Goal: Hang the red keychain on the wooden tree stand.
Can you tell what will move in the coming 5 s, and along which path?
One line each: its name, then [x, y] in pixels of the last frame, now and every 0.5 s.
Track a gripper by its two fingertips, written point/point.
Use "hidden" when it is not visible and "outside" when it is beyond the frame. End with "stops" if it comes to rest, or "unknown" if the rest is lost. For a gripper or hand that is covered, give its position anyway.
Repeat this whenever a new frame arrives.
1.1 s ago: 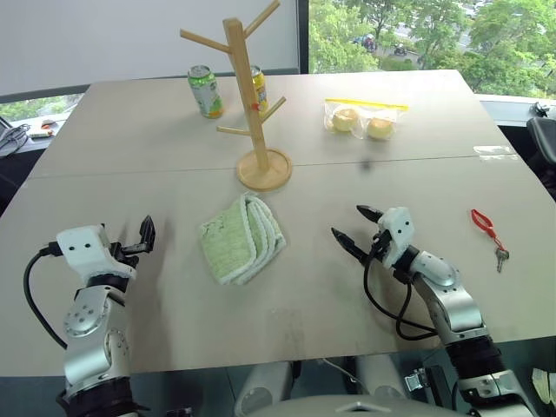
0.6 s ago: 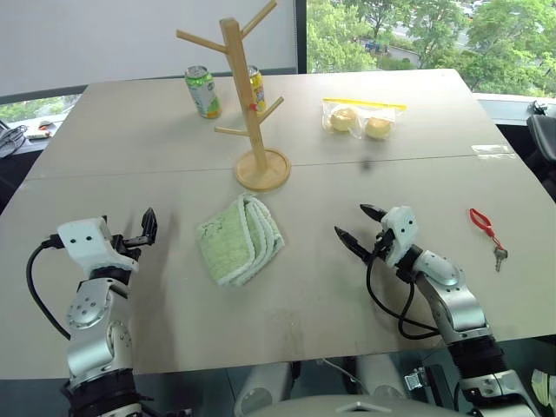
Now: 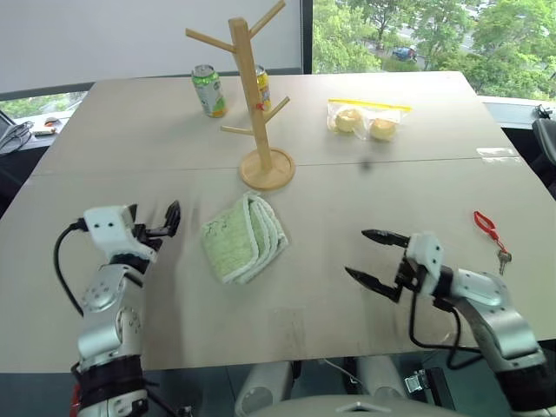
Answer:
green folded towel: [242, 239] [242, 239] [245, 239] [248, 237] [200, 181] [71, 191] [63, 216] [55, 228] [54, 233] stops
left gripper: [135, 204]/[177, 201] [221, 192]/[248, 204] [229, 212]/[260, 228] [241, 217]/[252, 224] [190, 171]/[200, 181] [52, 175]/[59, 179] outside [248, 176]/[284, 196] [281, 218]/[304, 253] [307, 255]/[319, 303] [310, 263]/[320, 313]
right gripper: [344, 268]/[361, 232] [356, 309]/[362, 262] [353, 299]/[362, 253] [351, 288]/[362, 244] [350, 288]/[362, 243] [349, 284]/[362, 240] [350, 280]/[364, 237] [381, 228]/[407, 204] [443, 214]/[477, 206] [472, 231]/[506, 226] [476, 234]/[500, 230]

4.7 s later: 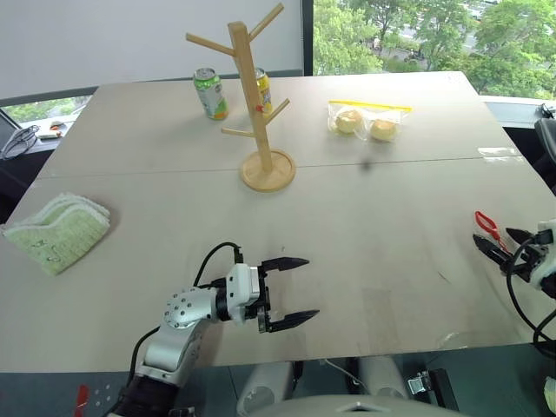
green folded towel: [55, 233] [55, 233] [55, 233] [55, 233] [53, 233] [46, 237] [39, 240] stops
red keychain with keys: [494, 239] [494, 238] [487, 227] [430, 178] [339, 127] [298, 123] [256, 119] [259, 122] [260, 119] [261, 117] [254, 122]
left gripper: [309, 262]/[320, 311] [310, 264]/[321, 314] [310, 247]/[325, 293] [287, 189]/[313, 223] [239, 135]/[275, 157] [226, 131]/[264, 154] [214, 128]/[253, 151] [215, 128]/[255, 150] stops
right gripper: [473, 234]/[506, 228] [478, 234]/[496, 231] [478, 224]/[486, 222] [427, 176]/[431, 172] [336, 126]/[340, 120] [295, 123]/[299, 116] [254, 119]/[258, 112] [257, 120]/[262, 113] [260, 116]/[265, 110] [262, 114]/[267, 109] [258, 125]/[271, 110]

